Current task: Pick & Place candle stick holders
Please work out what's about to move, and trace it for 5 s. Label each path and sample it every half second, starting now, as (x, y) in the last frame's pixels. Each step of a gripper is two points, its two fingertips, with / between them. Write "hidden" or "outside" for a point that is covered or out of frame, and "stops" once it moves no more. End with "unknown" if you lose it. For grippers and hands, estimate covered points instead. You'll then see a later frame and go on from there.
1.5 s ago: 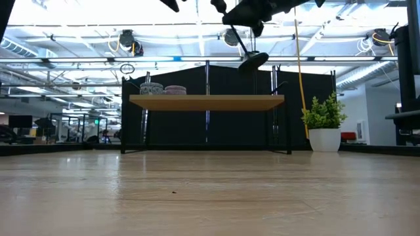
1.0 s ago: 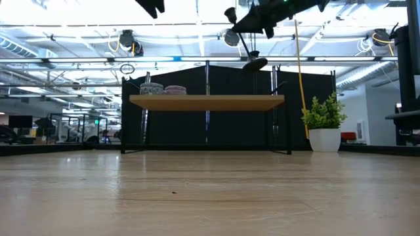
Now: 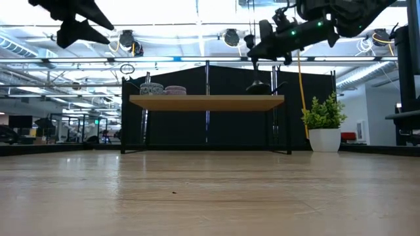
black candlestick holder: (255, 65) (259, 65) (263, 66) (264, 67) (263, 68) stops
robot's left gripper: (111, 42)/(114, 29) (105, 46)/(107, 33) (105, 46)/(107, 33) (105, 46)/(107, 33) (105, 46)/(107, 33) (105, 46)/(107, 33) (104, 46)/(106, 33) (104, 46)/(105, 34) (103, 48)/(104, 36) (102, 49)/(105, 36) (106, 40)/(107, 26)
robot's right gripper: (248, 53)/(248, 54) (256, 54)/(257, 54) (261, 54)/(261, 55) (259, 58)/(259, 58) (258, 57)/(259, 58) (256, 56)/(258, 58) (256, 53)/(262, 58) (272, 41)/(276, 48) outside/(293, 1) outside outside

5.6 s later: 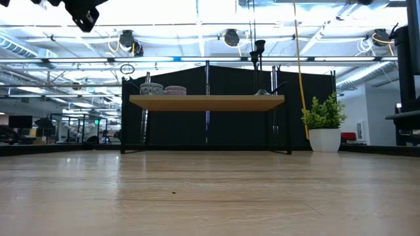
robot's left gripper: outside (108, 8)/outside (108, 7)/outside (107, 9)/outside (107, 11)/outside stops

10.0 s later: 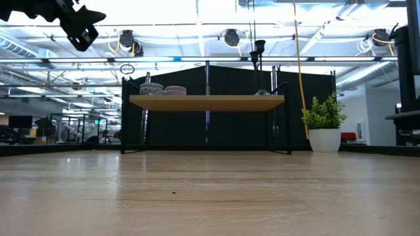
black candlestick holder: hidden hidden hidden hidden (300, 17) (247, 7) (222, 10) (220, 40) (229, 57) (233, 64) (237, 70)
robot's right gripper: outside outside outside outside/(386, 1) outside outside outside (211, 25)/(214, 26) (213, 49)/(216, 50) (217, 52)/(221, 52) (218, 52)/(221, 52)

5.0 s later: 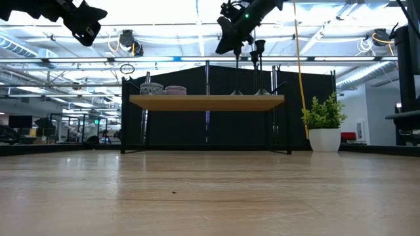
robot's right gripper: (218, 52)/(221, 52) (218, 52)/(220, 52) (215, 43)/(217, 43) outside/(228, 0) (238, 59)/(238, 59) (237, 80)/(237, 80) (235, 84)/(235, 84) (232, 96)/(232, 96) (233, 96)/(233, 96) (235, 97)/(235, 97) (230, 76)/(230, 76)

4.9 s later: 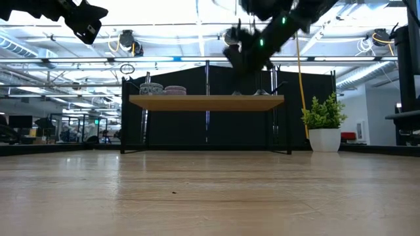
robot's left gripper: (107, 12)/outside outside outside (87, 8)/outside (82, 23)/(60, 8) (84, 36)/(64, 23) (84, 45)/(63, 35) (87, 57)/(69, 46) stops
robot's right gripper: (230, 87)/(230, 87) (262, 35)/(262, 35) (299, 24)/(299, 24) (319, 48)/(319, 48) (330, 48)/(330, 48) (331, 61)/(331, 61) (330, 72)/(330, 72) (331, 81)/(331, 81) stops

